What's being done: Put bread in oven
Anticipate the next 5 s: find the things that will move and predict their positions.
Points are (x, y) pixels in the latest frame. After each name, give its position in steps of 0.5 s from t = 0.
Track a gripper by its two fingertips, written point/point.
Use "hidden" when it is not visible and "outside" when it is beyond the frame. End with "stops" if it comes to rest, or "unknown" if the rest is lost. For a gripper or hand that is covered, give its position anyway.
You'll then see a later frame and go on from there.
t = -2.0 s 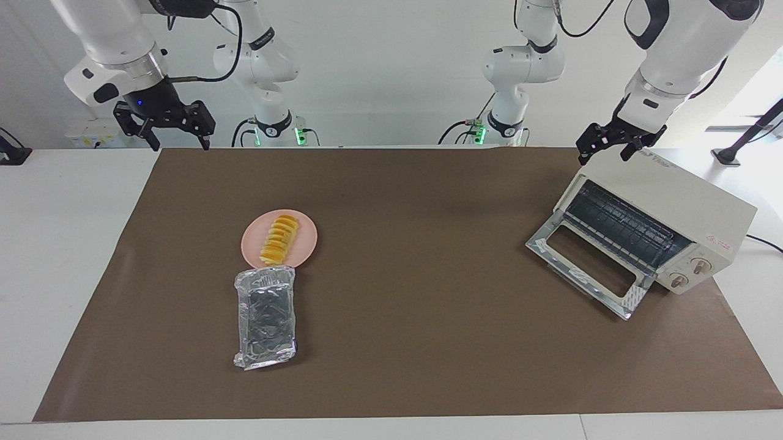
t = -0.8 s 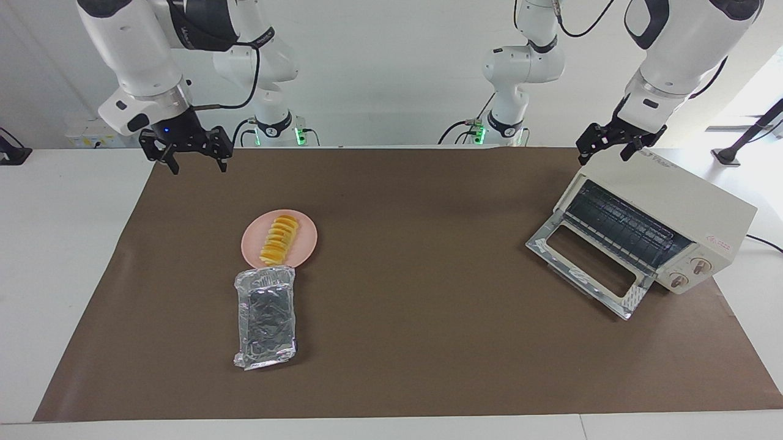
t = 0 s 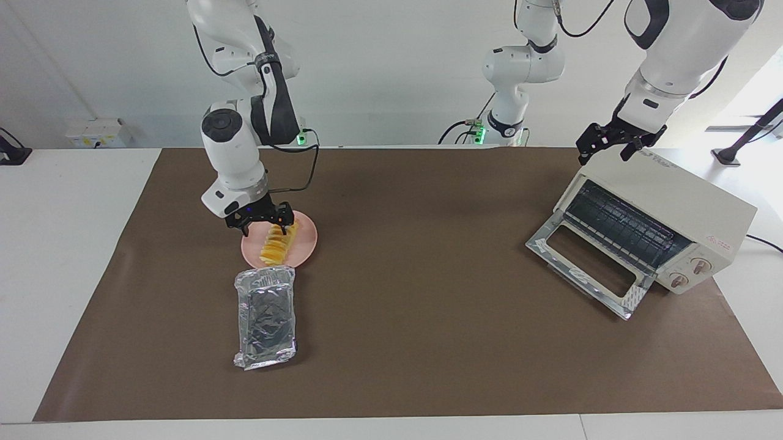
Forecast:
yellow ridged bread: (279, 240) (279, 240) (279, 240) (279, 240) (275, 235) (264, 239) (257, 266) (260, 303) (273, 312) stops
robot's right gripper: (248, 234)/(283, 233) (252, 239)/(286, 238) (259, 243)/(292, 240) (266, 245)/(286, 243) (273, 243)/(277, 243) (266, 236)/(270, 236) (241, 274)/(245, 273) (258, 310)/(262, 308) (269, 323)/(273, 321) (262, 318)/(281, 308) (231, 315)/(270, 299)

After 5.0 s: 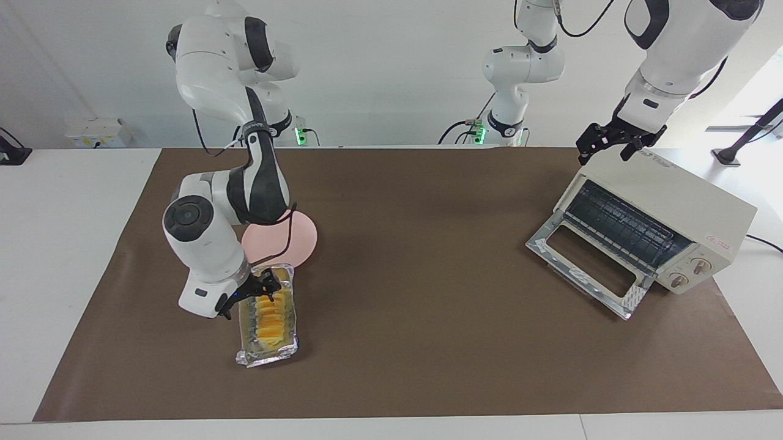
yellow ridged bread: (272, 312) (272, 312) (272, 312) (267, 313) (288, 302) (358, 272) (410, 259) (417, 262) stops
aluminium foil tray: (267, 315) (267, 315) (267, 315) (263, 315) (287, 306) (358, 274) (413, 258) (419, 261) stops
robot's left gripper: (585, 162)/(624, 157) (585, 162)/(624, 157) (585, 162)/(624, 157) (585, 162)/(624, 157) (585, 162)/(624, 157) (585, 162)/(624, 157) (585, 162)/(624, 157) (585, 162)/(624, 157) (585, 162)/(624, 157) (573, 162)/(613, 158) (532, 166)/(573, 164)
robot's right gripper: (230, 315)/(269, 299) (208, 325)/(248, 312) (217, 326)/(243, 318) (237, 321)/(238, 320) (253, 310)/(253, 310) (329, 277)/(330, 277) (392, 262)/(393, 262) (399, 267)/(400, 267) (390, 264)/(408, 262) (321, 261)/(359, 262) (195, 247)/(239, 243)

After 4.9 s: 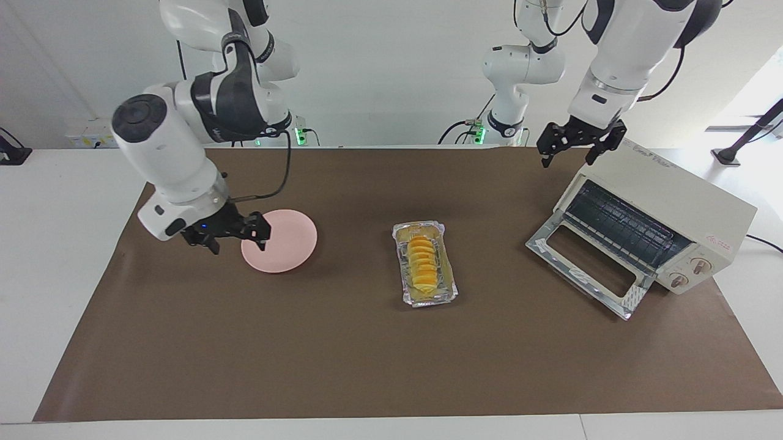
yellow ridged bread: (422, 264) (422, 264) (422, 264) (422, 264) (422, 264) (423, 264) (425, 265) (459, 264) (524, 261) (575, 253) (601, 241)
aluminium foil tray: (425, 263) (425, 263) (425, 263) (425, 263) (425, 263) (425, 263) (427, 264) (462, 264) (527, 261) (581, 255) (608, 244)
robot's left gripper: (547, 165)/(588, 162) (463, 200)/(503, 200) (403, 246)/(440, 244) (392, 260)/(424, 258) (391, 264)/(418, 262) (400, 264)/(403, 264) (404, 267)/(404, 267) (434, 268)/(434, 268) (497, 264)/(497, 264) (570, 268)/(570, 268) (590, 256)/(591, 256)
robot's right gripper: (219, 250)/(262, 247) (141, 216)/(187, 211) (135, 159)/(182, 156) (140, 153)/(186, 150) stops

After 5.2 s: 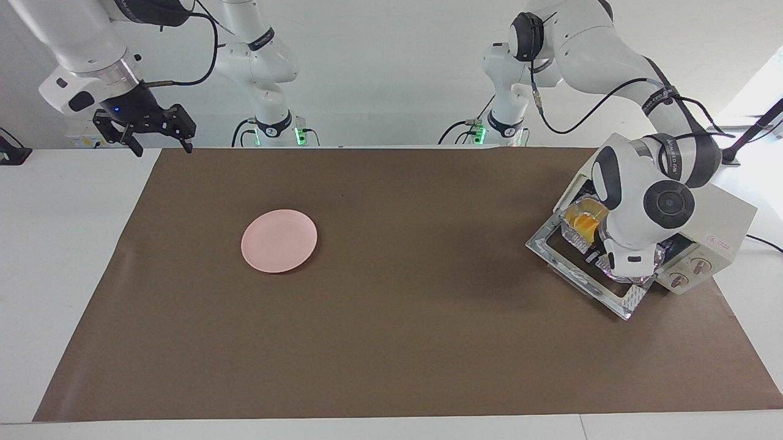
yellow ridged bread: (606, 237) (609, 226) (615, 219) (621, 216) (616, 219) stops
aluminium foil tray: (612, 240) (615, 228) (620, 222) stops
robot's left gripper: (595, 251)/(595, 251) (597, 238)/(598, 238) (606, 231)/(606, 231) (621, 227)/(621, 226) (614, 235)/(629, 216) (593, 253)/(617, 228) (602, 254)/(635, 239) (633, 219)/(670, 211) (605, 204)/(645, 199) (578, 185)/(619, 185) (563, 173)/(605, 173)

